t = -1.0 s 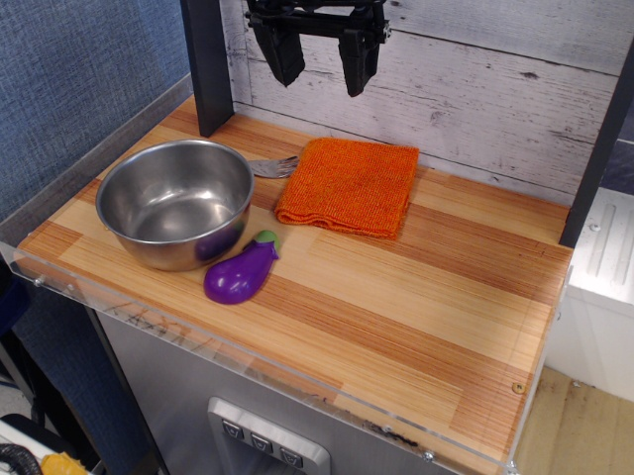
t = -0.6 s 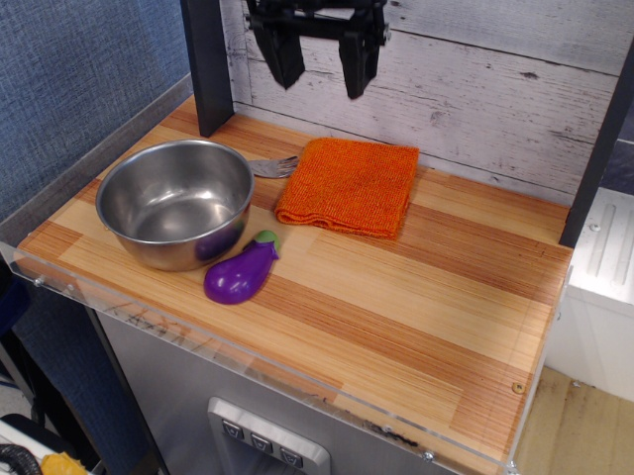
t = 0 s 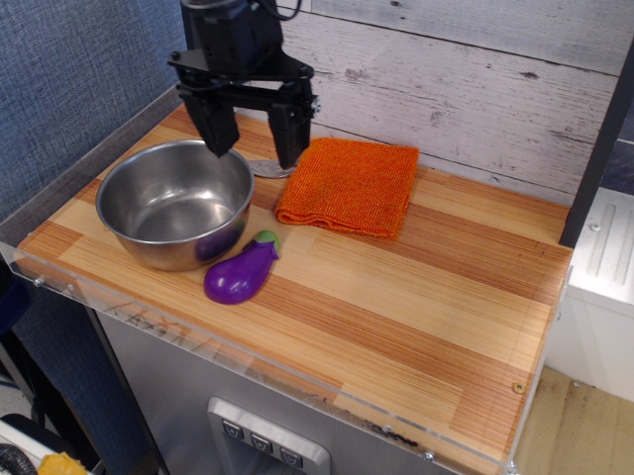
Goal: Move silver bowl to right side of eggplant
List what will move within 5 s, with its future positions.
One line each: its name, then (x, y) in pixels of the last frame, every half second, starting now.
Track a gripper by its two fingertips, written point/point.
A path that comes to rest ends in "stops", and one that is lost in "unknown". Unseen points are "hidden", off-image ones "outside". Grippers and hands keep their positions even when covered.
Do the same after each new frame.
silver bowl: (175, 204) (175, 204) (173, 204) (168, 203) (150, 199) (133, 194) (100, 146) (193, 66) (319, 90) (359, 207) (359, 280)
black robot gripper: (220, 155)/(287, 167) (188, 191)/(258, 203) (180, 211)/(244, 224) (187, 228)/(238, 243) (201, 230)/(221, 237) (187, 213)/(206, 220) (156, 157)/(173, 164) (256, 74)/(276, 83) (393, 111)/(414, 122) (427, 256)/(450, 267) (419, 341)/(439, 352)

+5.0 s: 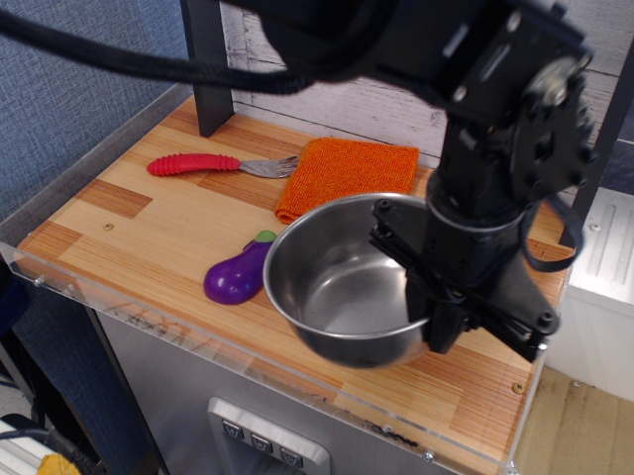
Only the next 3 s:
silver bowl: (359, 280) (359, 290) (359, 300) (354, 298) stops
black robot gripper: (419, 341)/(439, 352) (414, 352)/(433, 364) (408, 363)/(427, 375) (383, 355)/(431, 387) (358, 347)/(435, 400) (347, 276)/(434, 321) (326, 184)/(427, 220)

